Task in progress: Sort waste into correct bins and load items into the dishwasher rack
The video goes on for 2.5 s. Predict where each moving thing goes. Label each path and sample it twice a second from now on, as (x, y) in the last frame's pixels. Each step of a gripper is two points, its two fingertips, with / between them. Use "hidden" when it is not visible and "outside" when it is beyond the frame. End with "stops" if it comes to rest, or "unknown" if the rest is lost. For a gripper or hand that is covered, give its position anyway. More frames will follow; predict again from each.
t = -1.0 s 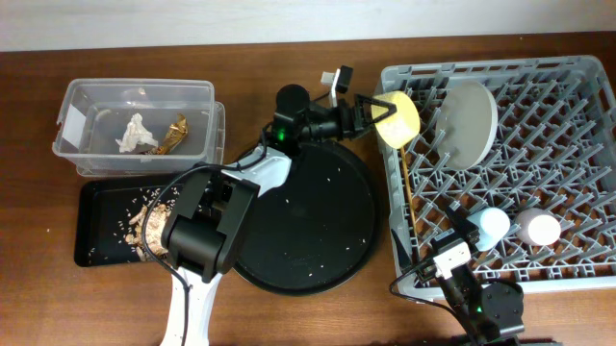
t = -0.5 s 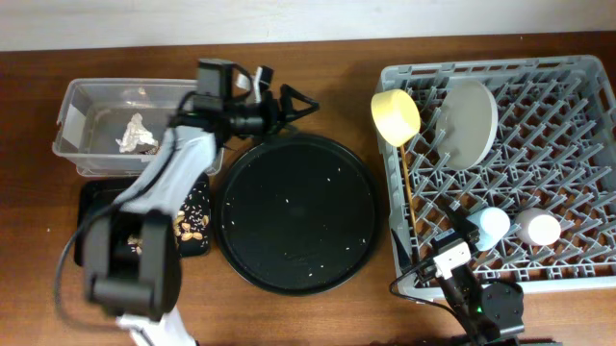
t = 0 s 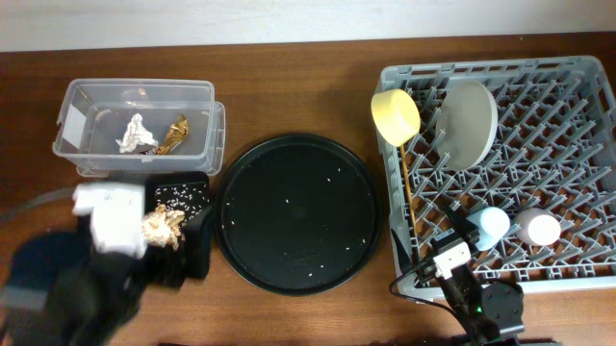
robot's left gripper: (146, 203)/(212, 211) (130, 204)/(195, 204) (150, 218)/(204, 215) (159, 220)/(212, 219) stops

